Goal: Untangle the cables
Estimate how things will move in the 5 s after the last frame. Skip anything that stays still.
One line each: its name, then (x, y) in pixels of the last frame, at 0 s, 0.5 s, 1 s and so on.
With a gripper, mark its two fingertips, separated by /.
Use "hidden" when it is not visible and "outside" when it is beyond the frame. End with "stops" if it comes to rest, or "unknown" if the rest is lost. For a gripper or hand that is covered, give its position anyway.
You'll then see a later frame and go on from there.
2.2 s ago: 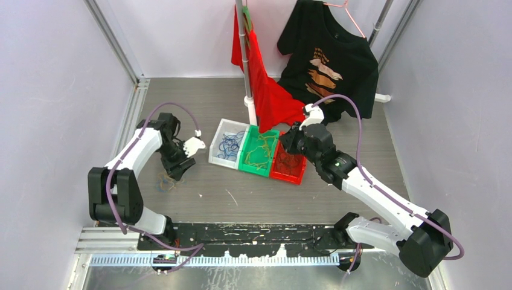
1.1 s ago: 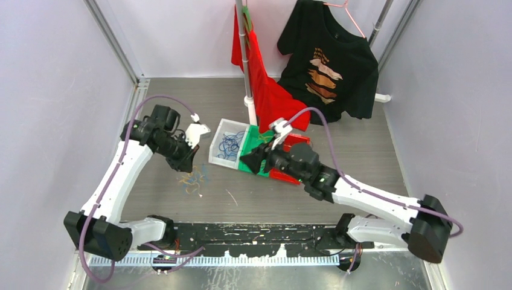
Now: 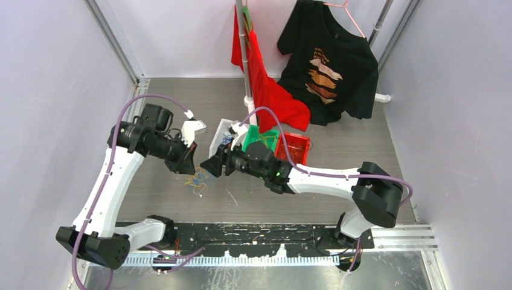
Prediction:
yellow cable: (195, 181) (195, 180) (199, 179) (209, 182) (209, 181) (195, 200) (190, 193) (194, 182) (199, 178) stops
blue cable: (199, 180) (199, 180) (206, 179) (220, 184) (267, 131) (313, 104) (270, 99) (236, 105) (230, 117) (229, 132) (228, 145)
robot's left gripper: (194, 172)/(195, 172) (194, 171)/(195, 171) (194, 170)/(194, 171) (181, 188)/(181, 188) (168, 199)/(168, 200) (157, 197)/(158, 198) (169, 171)/(169, 172) (176, 170)/(177, 171) (180, 165)/(181, 166) stops
robot's right gripper: (201, 164)/(210, 158) (205, 169)/(210, 165) (209, 168)/(209, 168) (233, 143)/(233, 143) (275, 116)/(275, 116) (320, 87)/(320, 87) (281, 79)/(281, 79) (231, 91)/(231, 91) (228, 91)/(228, 91) (223, 95)/(223, 95) (226, 127)/(226, 127)

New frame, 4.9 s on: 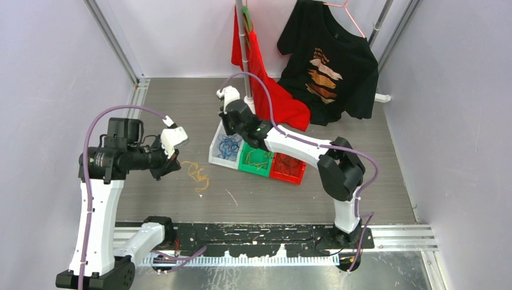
yellow cable: (197, 175) (199, 176) (201, 176) (213, 175) (239, 161) (257, 143) stops
robot's left gripper: (180, 166)/(180, 167) (180, 166)/(181, 167) (185, 165)/(185, 166) (191, 163)/(192, 163) (226, 138)/(226, 139) (246, 125)/(246, 125) (254, 142)/(256, 145) (240, 128)/(249, 148) (174, 129)/(192, 137) (171, 149)/(189, 150) (182, 145)/(202, 148)
robot's right gripper: (225, 122)/(225, 122) (228, 140)/(233, 137) (223, 124)/(235, 119) (229, 127)/(241, 122) (263, 111)/(279, 107) (282, 117)/(299, 116) (293, 119)/(309, 120) (299, 118)/(324, 121) (348, 134)/(369, 148) (356, 148)/(375, 163) (335, 141)/(355, 150)

